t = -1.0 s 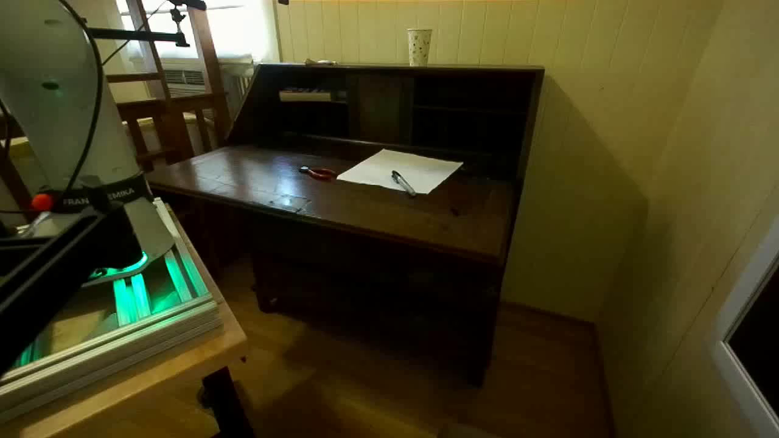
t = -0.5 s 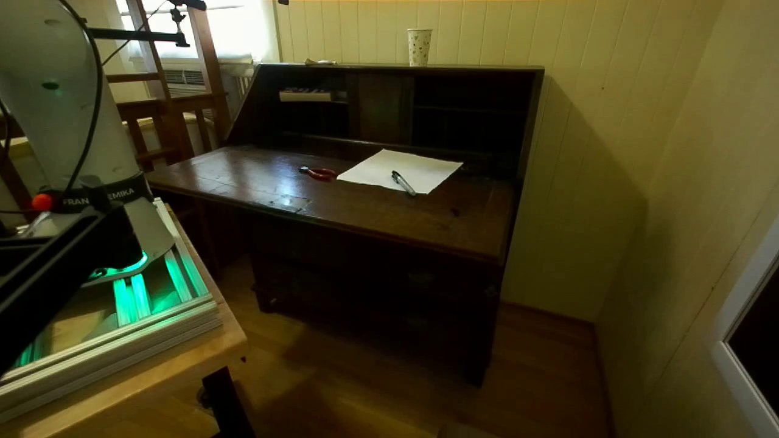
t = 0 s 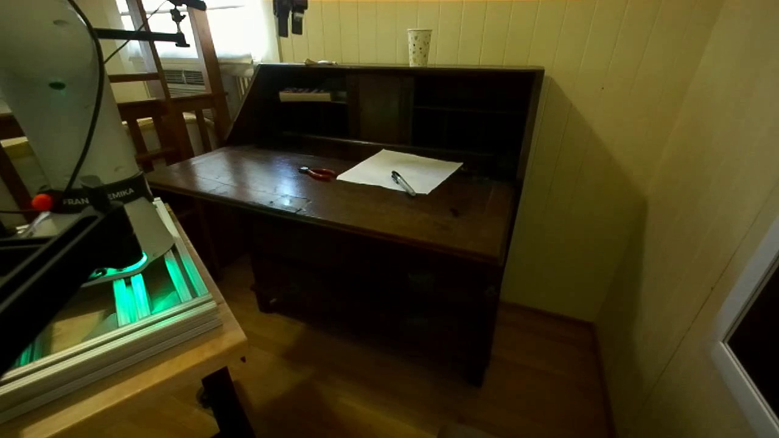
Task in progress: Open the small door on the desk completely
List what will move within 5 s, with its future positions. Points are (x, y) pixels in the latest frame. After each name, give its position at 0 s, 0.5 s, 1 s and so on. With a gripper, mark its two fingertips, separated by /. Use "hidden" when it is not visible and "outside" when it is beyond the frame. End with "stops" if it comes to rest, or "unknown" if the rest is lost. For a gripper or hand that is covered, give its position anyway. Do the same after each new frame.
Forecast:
gripper: (298, 37)/(286, 39) (314, 96)/(308, 93) (328, 103)/(328, 103) (332, 97)/(332, 97) (336, 98)/(335, 98) (345, 104)/(345, 104) (351, 102)/(350, 102) stops

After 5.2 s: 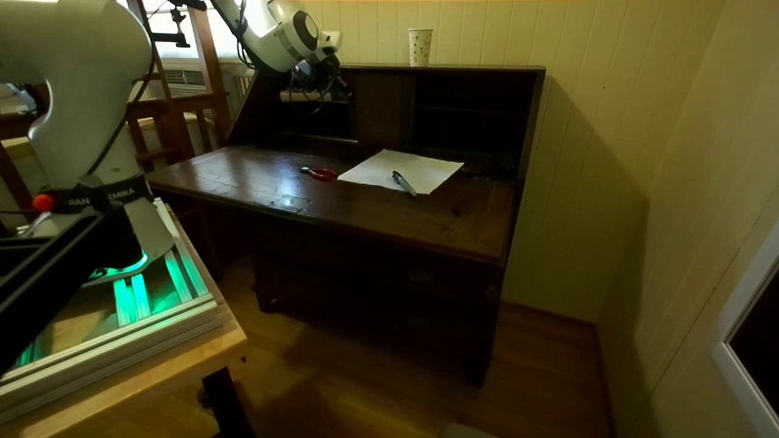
small dark wooden door: (383, 109) (384, 109) (384, 109) (385, 110) (385, 111) (388, 111) (392, 112) (395, 112) stops
gripper: (353, 99)/(353, 99) (355, 100)/(355, 100) (343, 92)/(343, 92) (339, 86)/(339, 86) (353, 91)/(353, 91) (359, 90)/(359, 90) (369, 86)/(369, 86) (380, 79)/(380, 79) (393, 75)/(393, 75) (353, 58)/(353, 58) (310, 10)/(305, 6)

